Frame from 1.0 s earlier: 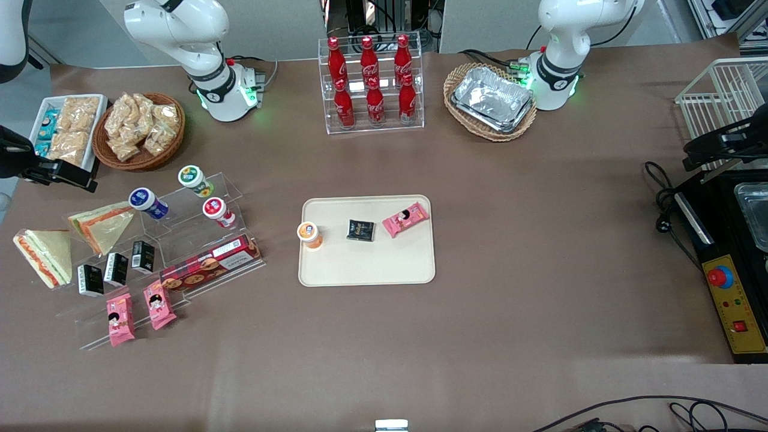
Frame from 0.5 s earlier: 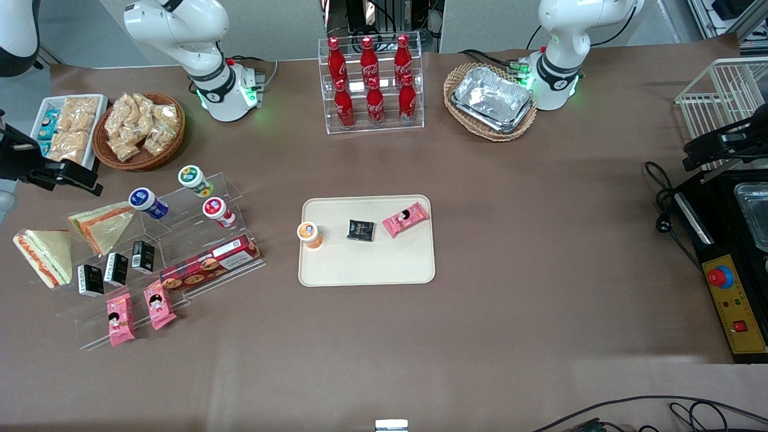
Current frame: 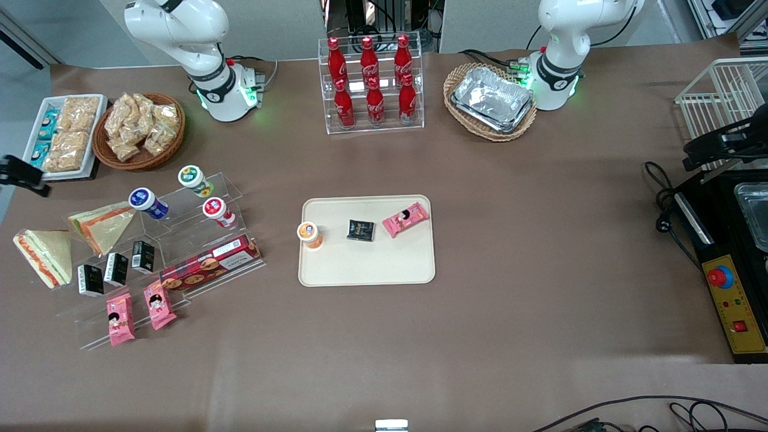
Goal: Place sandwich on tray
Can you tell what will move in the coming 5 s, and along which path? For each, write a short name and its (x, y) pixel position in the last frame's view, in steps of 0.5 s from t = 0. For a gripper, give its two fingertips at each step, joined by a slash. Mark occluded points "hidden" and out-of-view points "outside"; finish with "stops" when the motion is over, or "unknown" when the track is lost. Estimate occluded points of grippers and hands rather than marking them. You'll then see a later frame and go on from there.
wrapped triangular sandwich: (47, 256) (47, 256) (47, 256) (47, 256) (47, 256) (48, 257) (44, 259) (17, 248) (82, 251) (196, 233) (269, 248)
gripper: (3, 193)/(50, 193) outside outside outside/(21, 237) (13, 247)/(50, 241) (31, 249)/(62, 243) (39, 249)/(54, 246) outside/(9, 239) (77, 235)/(87, 237) (199, 224)/(205, 230) (265, 242)/(267, 250)

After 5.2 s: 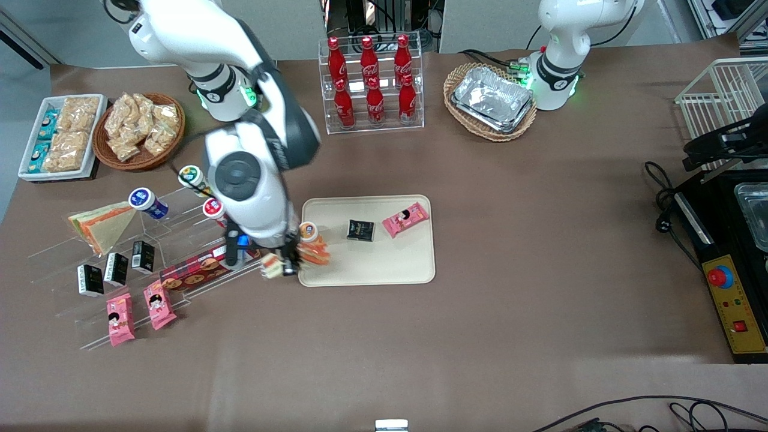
wrapped triangular sandwich: (296, 257) (342, 268) (359, 266) stops
gripper: (295, 253)/(296, 262) (345, 268)/(345, 275) (362, 266)/(362, 273) (365, 263)/(364, 269) (365, 257)/(366, 272) (354, 240)/(356, 271) (330, 211)/(342, 243) (243, 212)/(274, 234) (121, 216)/(162, 224) (68, 182)/(110, 185) (57, 162)/(102, 165)

